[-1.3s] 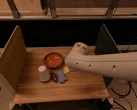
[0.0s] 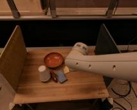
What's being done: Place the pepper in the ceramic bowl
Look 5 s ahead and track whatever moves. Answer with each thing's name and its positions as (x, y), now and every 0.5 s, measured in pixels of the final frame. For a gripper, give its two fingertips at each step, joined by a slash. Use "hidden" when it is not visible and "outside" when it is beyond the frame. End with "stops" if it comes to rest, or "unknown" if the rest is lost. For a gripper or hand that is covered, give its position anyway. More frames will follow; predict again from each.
white paper cup: (44, 74) (44, 74) (44, 74) (44, 74) (44, 74) (44, 74) (44, 74) (44, 74) (43, 73) (42, 71) (41, 68)
robot's right gripper: (66, 72)/(82, 66) (66, 72)/(82, 66) (62, 74)/(77, 67) (55, 79)/(69, 70) (55, 81)/(68, 72) (53, 83)/(65, 73) (51, 83)/(60, 75) (52, 82)/(60, 75) (50, 82)/(58, 75) (46, 82)/(53, 75) (49, 81)/(52, 77)

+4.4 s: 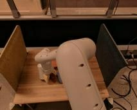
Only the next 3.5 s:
dark red pepper: (53, 77) (52, 76) (51, 75) (49, 67) (49, 60) (53, 55) (55, 53) (54, 53)
white paper cup: (42, 72) (41, 69) (39, 66) (38, 66) (40, 66) (39, 66) (39, 66) (41, 66)
robot's right gripper: (47, 82)/(54, 75) (48, 81)/(52, 77) (51, 77)/(52, 77) (49, 70)/(49, 70) (50, 62)/(51, 62) (53, 57)/(54, 56) (52, 57)/(55, 52) (50, 60)/(57, 49)

